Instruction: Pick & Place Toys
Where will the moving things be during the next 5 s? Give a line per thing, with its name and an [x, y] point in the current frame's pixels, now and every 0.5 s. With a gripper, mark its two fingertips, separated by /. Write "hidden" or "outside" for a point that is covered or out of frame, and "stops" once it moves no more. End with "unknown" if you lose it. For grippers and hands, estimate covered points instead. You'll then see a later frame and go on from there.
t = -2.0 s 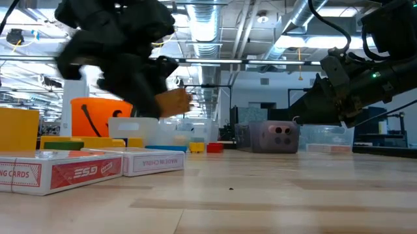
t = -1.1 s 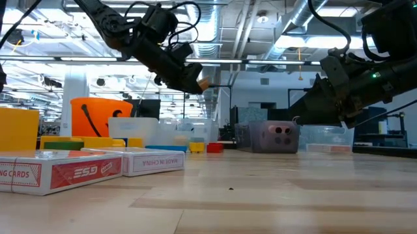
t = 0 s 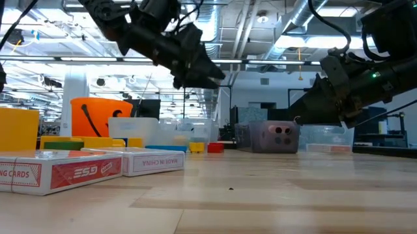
large yellow toy block: [16, 131] [16, 131] [16, 131] [16, 131] [16, 131] [16, 131] [18, 130] [51, 124] [127, 108] [164, 102] [180, 97]
robot's left gripper: [218, 85]/[224, 76] [218, 67]/[221, 55] [159, 102]/[163, 93] [93, 78]/[101, 63] [40, 88]/[49, 74] [9, 109]/[16, 101] [13, 127]/[20, 124] [59, 124]/[65, 121] [139, 94]/[145, 89] [168, 89]/[173, 87] [182, 83]/[187, 83]
robot's right gripper: [288, 113]/[296, 122] [272, 92]/[278, 102] [259, 83]/[264, 90] [253, 85]/[259, 91] [254, 87]/[260, 93] [255, 90]/[261, 96] [255, 91]/[261, 97] [257, 97]/[263, 103] [256, 94]/[262, 100] stops

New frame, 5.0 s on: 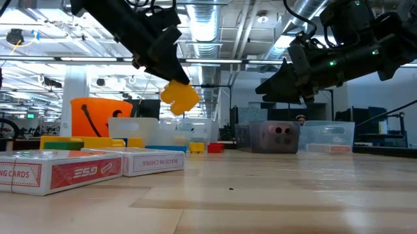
large yellow toy block: [180, 97] [186, 94] [186, 93] [187, 94] [187, 94] [187, 94] [187, 94] [183, 97] [167, 101] [156, 114] hidden
robot's left gripper: [182, 83]/[187, 83] [187, 80]/[192, 81] [186, 80]/[191, 82] [188, 82]/[192, 83] [188, 82]/[192, 83] [188, 82]/[192, 83] [188, 82]/[192, 83] [186, 83]/[191, 84] [178, 89]/[183, 90] [154, 97]/[162, 101] [177, 104]/[184, 102]
robot's right gripper: [256, 92]/[262, 100] [260, 101]/[267, 110] [271, 102]/[278, 113] [276, 99]/[284, 110] stops

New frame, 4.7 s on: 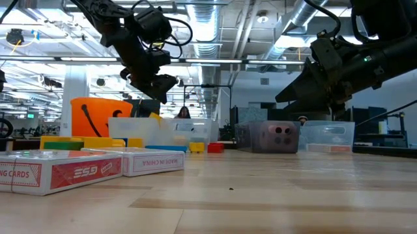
yellow toy block: [98, 145] [98, 145] [98, 145] [98, 145] [98, 145] [98, 145] [102, 145] [108, 145] stops
yellow toy block: [62, 144] [62, 144] [62, 144] [62, 144] [62, 144] [62, 144] [62, 144] [62, 144] [62, 144] [53, 144] [18, 144]
green block: [64, 147] [64, 147] [64, 147] [64, 147] [64, 147] [64, 147] [64, 147] [65, 147] [66, 147] [64, 147] [52, 147]
blue toy block: [121, 144] [121, 144] [121, 144] [121, 144] [121, 144] [121, 144] [124, 144] [128, 144] [130, 144] [131, 144] [137, 144]
robot's left gripper: [155, 98]/[164, 102] [195, 91]/[197, 80] [175, 93]/[167, 83] [112, 124]/[97, 117] [106, 129]/[96, 125] [105, 129]/[95, 125] [89, 141]/[85, 142] [115, 139]/[112, 135] [107, 140]/[102, 138] [103, 142]/[94, 137] [98, 143]/[83, 137]
robot's right gripper: [277, 101]/[284, 111] [277, 101]/[284, 111] [278, 103]/[285, 113] [271, 108]/[282, 114] [269, 112]/[282, 117] [269, 113]/[282, 117] stops

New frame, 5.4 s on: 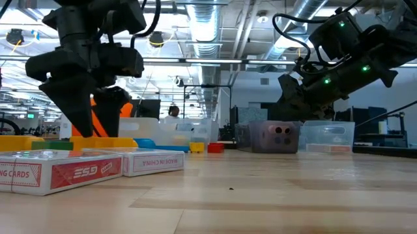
yellow toy block: [106, 145] [106, 143] [106, 145] [106, 145] [108, 145] [109, 144] [130, 146] [224, 152] [300, 157] stops
robot's left gripper: [113, 139]/[89, 136] [110, 143]/[78, 143] [123, 138]/[97, 140] [116, 141]/[94, 139] [105, 155]/[88, 158] [104, 157]/[94, 157] [106, 155]/[100, 154] [180, 103]/[181, 99] [191, 93]/[192, 91] [198, 82]/[195, 69] [246, 80]/[245, 60]
robot's right gripper: [269, 115]/[281, 120] [269, 116]/[281, 120] [269, 116]/[281, 120] [269, 116]/[282, 120] [269, 116]/[282, 120] [269, 116]/[282, 120] [270, 117]/[282, 121] [270, 117]/[282, 121] [274, 104]/[267, 116] [313, 48]/[286, 76] [285, 57]/[280, 75]

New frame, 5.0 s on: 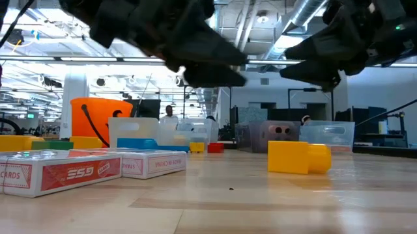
robot's left gripper: [246, 80]/[245, 60] [271, 90]/[291, 79] [264, 95]/[283, 86] [296, 94]/[316, 70] [305, 82]/[306, 82] [323, 111]/[323, 111] [274, 165]/[274, 165] [256, 152]/[256, 152] [245, 160]/[245, 160] [245, 161]/[245, 161] [245, 147]/[245, 147]
robot's right gripper: [285, 57]/[280, 75] [294, 68]/[296, 83] [382, 79]/[336, 98] [341, 88]/[318, 107] [324, 89]/[308, 106] [316, 89]/[306, 106] [318, 90]/[306, 106] [328, 98]/[313, 113] [363, 105]/[338, 119] [350, 107]/[332, 122] [348, 109]/[327, 129]

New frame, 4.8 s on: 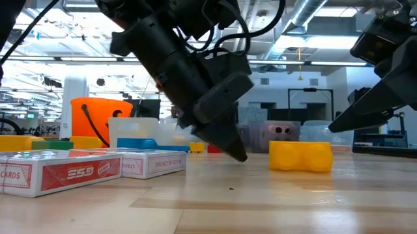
yellow toy block: [301, 157] [301, 157] [301, 157] [301, 157] [306, 157] [275, 127] [212, 77] [168, 85] [132, 123] [129, 129] [129, 129]
robot's left gripper: [243, 156]/[243, 156] [245, 147]/[245, 147] [249, 148]/[249, 148] [256, 147]/[256, 147] [262, 145]/[262, 145] [187, 88]/[187, 88] [142, 63]/[142, 63] [139, 74]/[139, 74] [134, 65]/[134, 65] [129, 57]/[129, 57] [132, 50]/[132, 50]
robot's right gripper: [356, 110]/[332, 130] [342, 109]/[327, 127] [344, 112]/[328, 130] [314, 172]/[303, 166] [302, 170]/[294, 165] [255, 123]/[262, 130] [203, 82]/[212, 89] [153, 72]/[161, 81] [141, 92]/[155, 103] [159, 76]/[171, 78] [212, 32]/[221, 30]

